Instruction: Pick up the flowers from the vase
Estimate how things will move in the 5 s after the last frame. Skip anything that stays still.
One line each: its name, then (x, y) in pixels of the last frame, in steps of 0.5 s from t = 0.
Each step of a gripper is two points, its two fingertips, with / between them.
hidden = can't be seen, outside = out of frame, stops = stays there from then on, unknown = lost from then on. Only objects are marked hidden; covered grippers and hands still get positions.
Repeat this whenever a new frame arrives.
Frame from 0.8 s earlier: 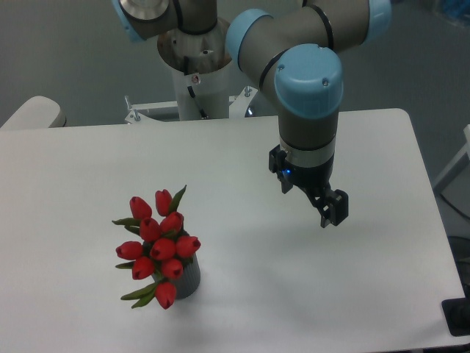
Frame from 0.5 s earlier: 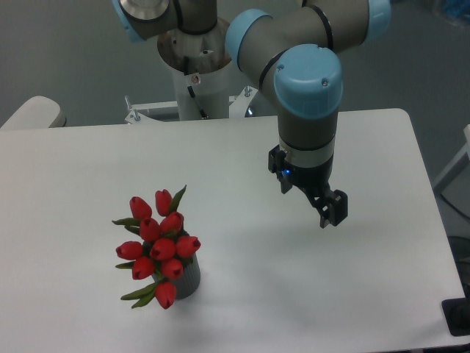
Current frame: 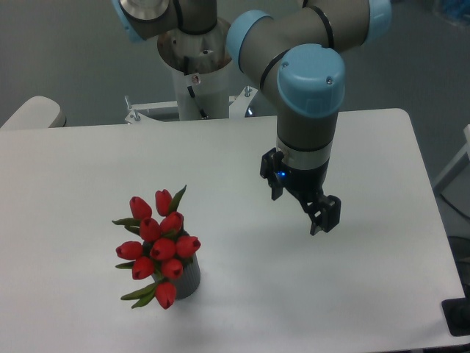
gripper: (316, 228)/(280, 197) (284, 246)/(248, 212) (255, 253)/(219, 217) (221, 257)/(188, 220) (212, 257)/(180, 219) (196, 256)/(167, 219) (185, 262)/(158, 224) (180, 268)/(155, 232) (173, 266)/(157, 243) (171, 263)/(159, 246) (171, 254)/(158, 237)

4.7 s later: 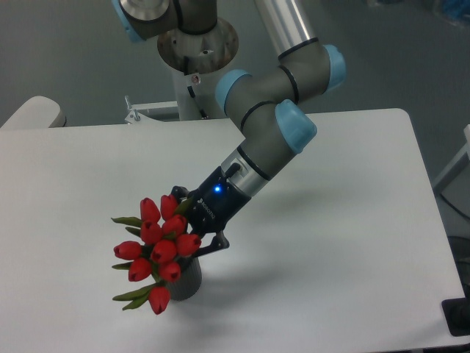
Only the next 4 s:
red tulip bouquet: (159, 252) (164, 238) (169, 224) (174, 210) (242, 207) (309, 203) (377, 200) (391, 194) (387, 195)
gripper: (172, 261)/(160, 244) (169, 244)/(155, 227) (172, 239)/(155, 221) (181, 231)/(161, 212) (200, 217)/(178, 199) (291, 231)/(268, 216) (365, 221)/(340, 209) (382, 211)/(357, 200) (375, 214)/(351, 205)

